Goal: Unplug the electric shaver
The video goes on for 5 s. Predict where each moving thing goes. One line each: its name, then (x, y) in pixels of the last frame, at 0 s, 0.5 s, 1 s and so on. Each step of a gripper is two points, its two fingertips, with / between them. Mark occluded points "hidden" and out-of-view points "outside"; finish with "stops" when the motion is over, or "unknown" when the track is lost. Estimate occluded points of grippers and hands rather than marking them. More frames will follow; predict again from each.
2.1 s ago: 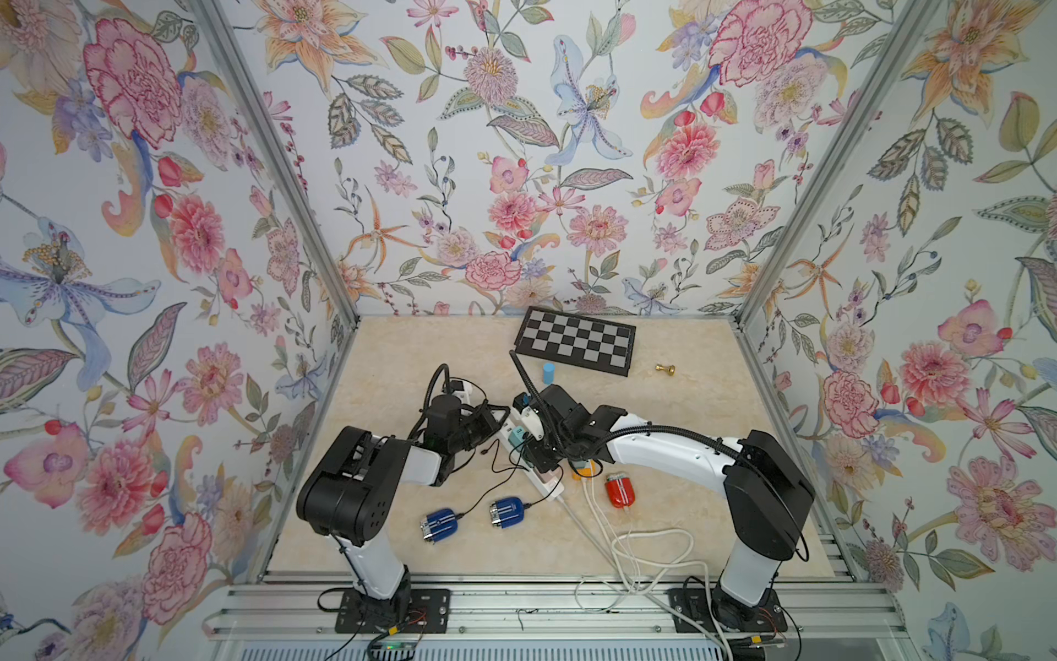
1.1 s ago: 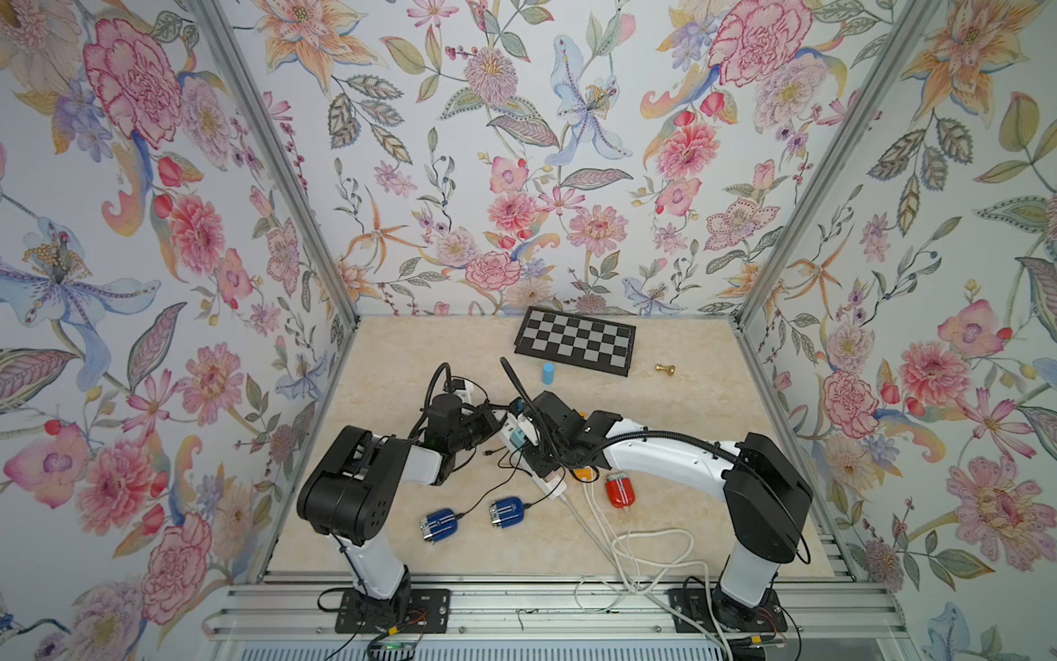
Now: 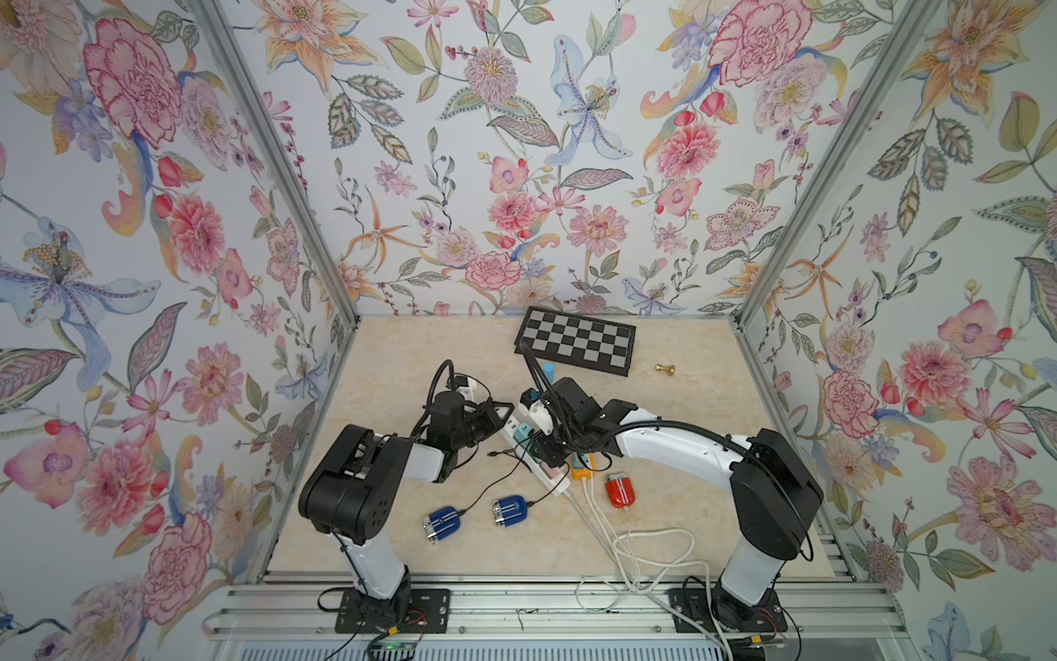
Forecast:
blue electric shaver: (441, 524) (442, 522) (444, 522) (444, 522) (444, 522) (444, 522) (449, 516) (462, 501) stops
robot's left gripper: (506, 411)/(512, 407) (506, 411)/(512, 407) (507, 411)/(513, 407) (507, 411)/(513, 407) (507, 412)/(513, 408) (507, 412)/(513, 408) (502, 419)/(509, 414) (506, 420)/(512, 415) (507, 421)/(513, 416) (501, 422)/(511, 417) (483, 405)/(504, 401)
robot's right gripper: (532, 450)/(540, 444) (533, 450)/(541, 443) (532, 453)/(539, 444) (533, 451)/(541, 444) (535, 451)/(543, 443) (535, 452)/(542, 444) (517, 441)/(524, 432) (528, 432)/(535, 423) (533, 449)/(539, 439) stops

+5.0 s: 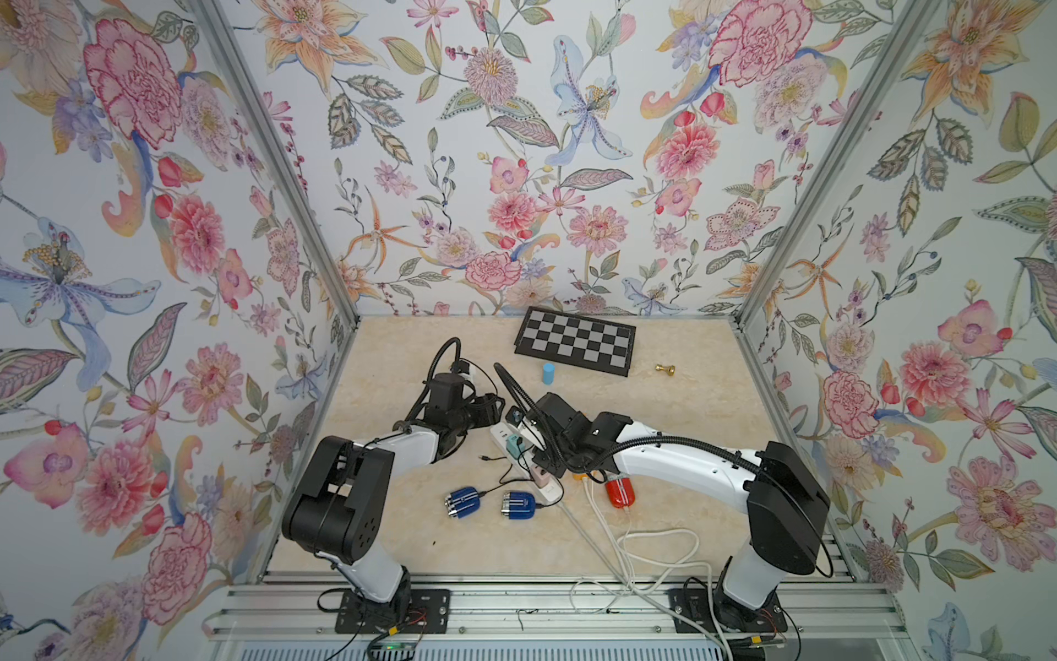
teal charger with black cord: hidden hidden hidden hidden hidden hidden (484, 360) (471, 388) (473, 401) stops
robot's left gripper: (483, 405)/(504, 401) (478, 404)/(499, 401) (475, 401)/(497, 399) (471, 403)/(492, 400) (468, 400)/(489, 397) (459, 397)/(482, 393) (404, 390)/(428, 380) (392, 401)/(415, 389) (396, 406)/(420, 395) (399, 424)/(426, 410) (412, 458)/(437, 438)
robot's right gripper: (540, 450)/(546, 440) (552, 429)/(559, 419) (563, 408)/(570, 398) (565, 364)/(573, 354) (577, 331)/(585, 322) (524, 305)/(534, 294) (476, 361)/(483, 354) (462, 390)/(469, 386) (463, 406)/(481, 398) (472, 404)/(500, 383) (492, 378)/(517, 348)

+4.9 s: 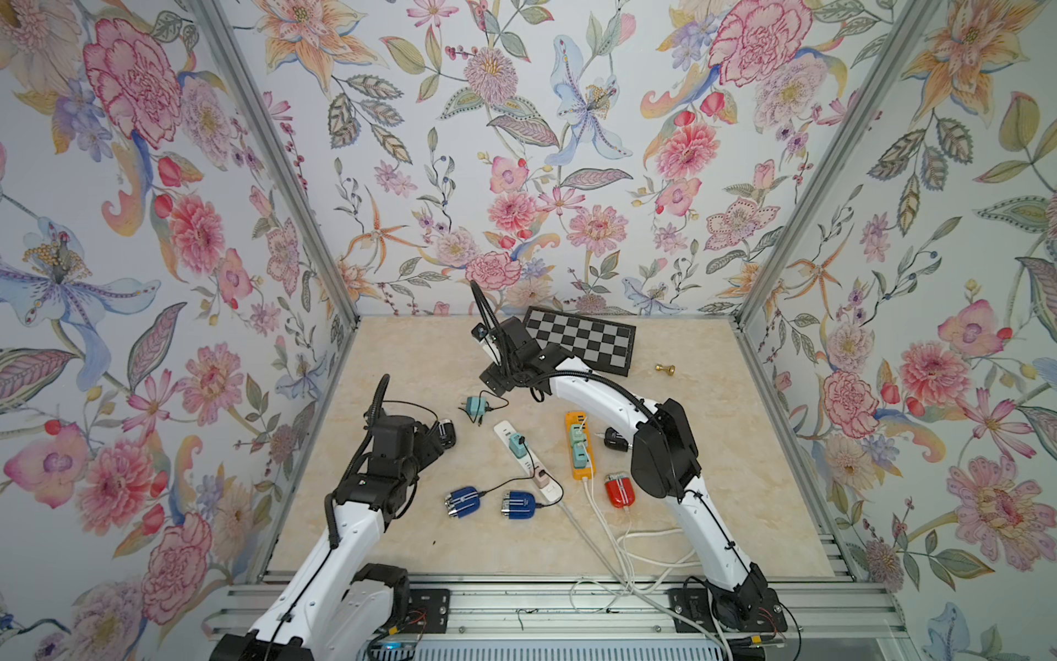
blue electric shaver: (462, 501) (462, 501) (456, 506) (451, 509) (451, 509) (450, 510) (449, 511) (453, 480) (456, 445) (451, 440) (449, 438)
robot's left gripper: (409, 453)/(435, 434) (401, 483)/(424, 457) (385, 485)/(405, 454) (380, 484)/(401, 453) (378, 485)/(399, 454) (378, 485)/(399, 455) (378, 485)/(400, 455) (382, 482)/(403, 452) (404, 454)/(421, 430) (423, 444)/(438, 425) (427, 440)/(438, 424)
robot's right gripper: (489, 376)/(515, 348) (505, 417)/(514, 380) (483, 518)/(474, 486) (470, 518)/(460, 478) (457, 525)/(448, 485) (457, 522)/(450, 488) (455, 525)/(449, 497) (456, 520)/(452, 495) (456, 461)/(459, 437) (446, 455)/(450, 433) (443, 454)/(447, 433)

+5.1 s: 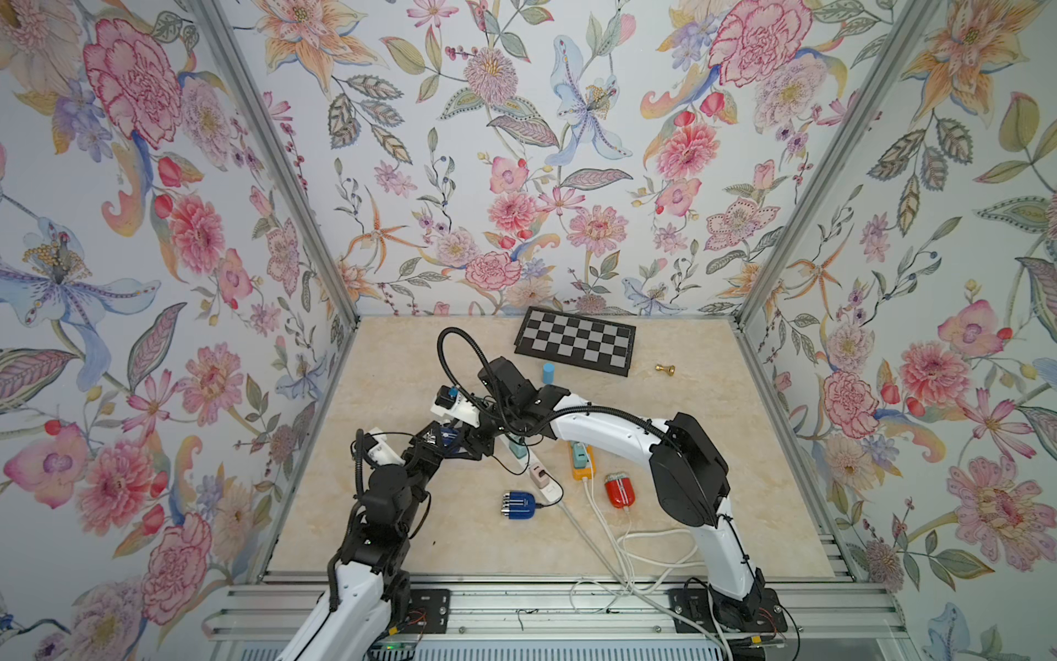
robot's right gripper: (442, 455)/(446, 434) (437, 462)/(441, 441) (434, 462)/(438, 441) (445, 464)/(450, 436) (470, 467)/(474, 439) (458, 473)/(463, 448) (461, 464)/(468, 441) (455, 446)/(461, 430) (451, 446)/(454, 439) stops

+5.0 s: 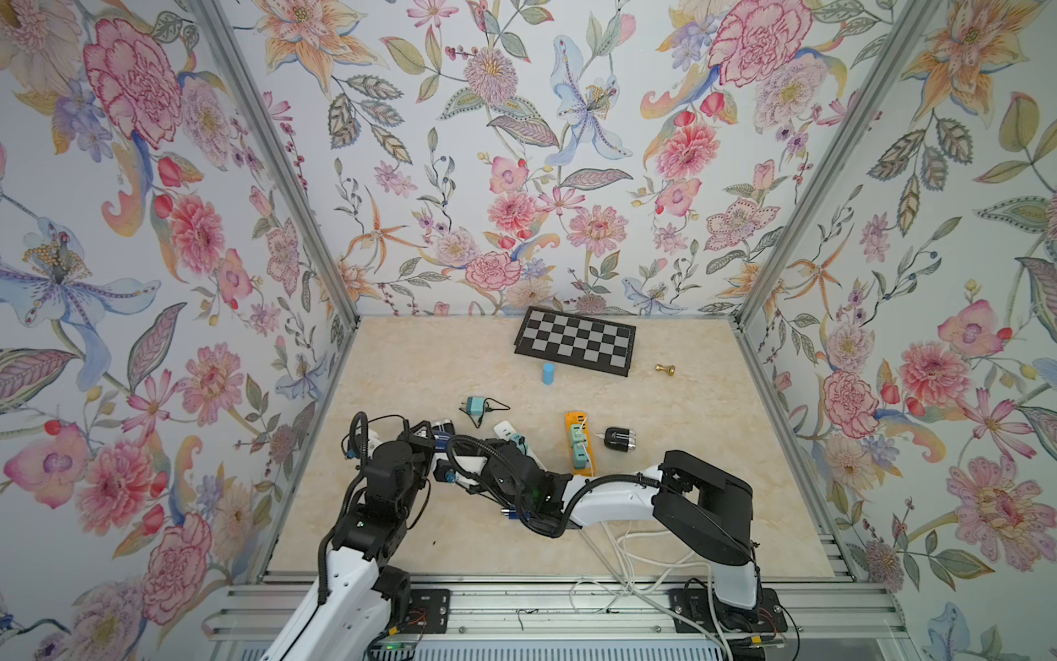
robot's left gripper: (424, 435)/(427, 423) (434, 438)/(437, 426) (436, 434)/(439, 422) (441, 434)/(444, 422) stops

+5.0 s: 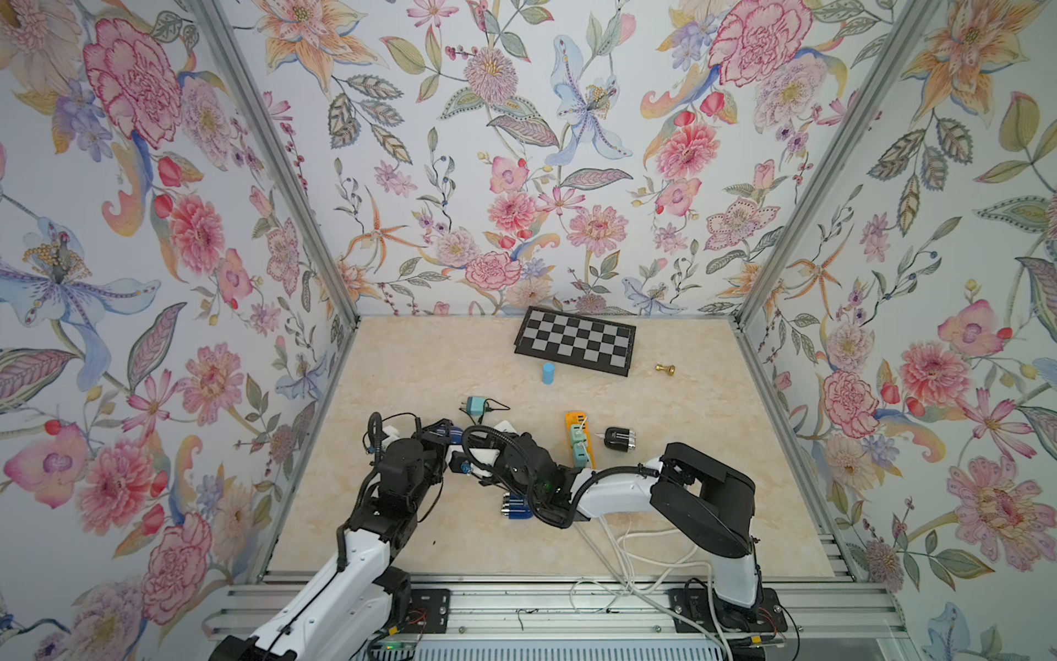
blue electric shaver: (451, 438) (446, 443) (449, 454) (451, 466) (453, 471) stops
robot's left gripper: (445, 433)/(446, 421) (441, 438)/(443, 426) (447, 449)/(451, 438) (448, 460)/(455, 451) (449, 462)/(456, 454) (451, 462)/(457, 454) (452, 468)/(460, 460) (440, 476)/(462, 454) (426, 457)/(456, 435) (445, 429)/(476, 413) (459, 429)/(486, 414)
robot's right gripper: (468, 437)/(469, 435) (484, 431)/(484, 429) (488, 440)/(489, 438) (481, 477)/(481, 475) (473, 495)/(473, 473) (479, 429)/(489, 402) (514, 422)/(530, 402) (515, 430)/(533, 409) (507, 435)/(527, 416) (514, 445)/(533, 431) (512, 442)/(523, 434)

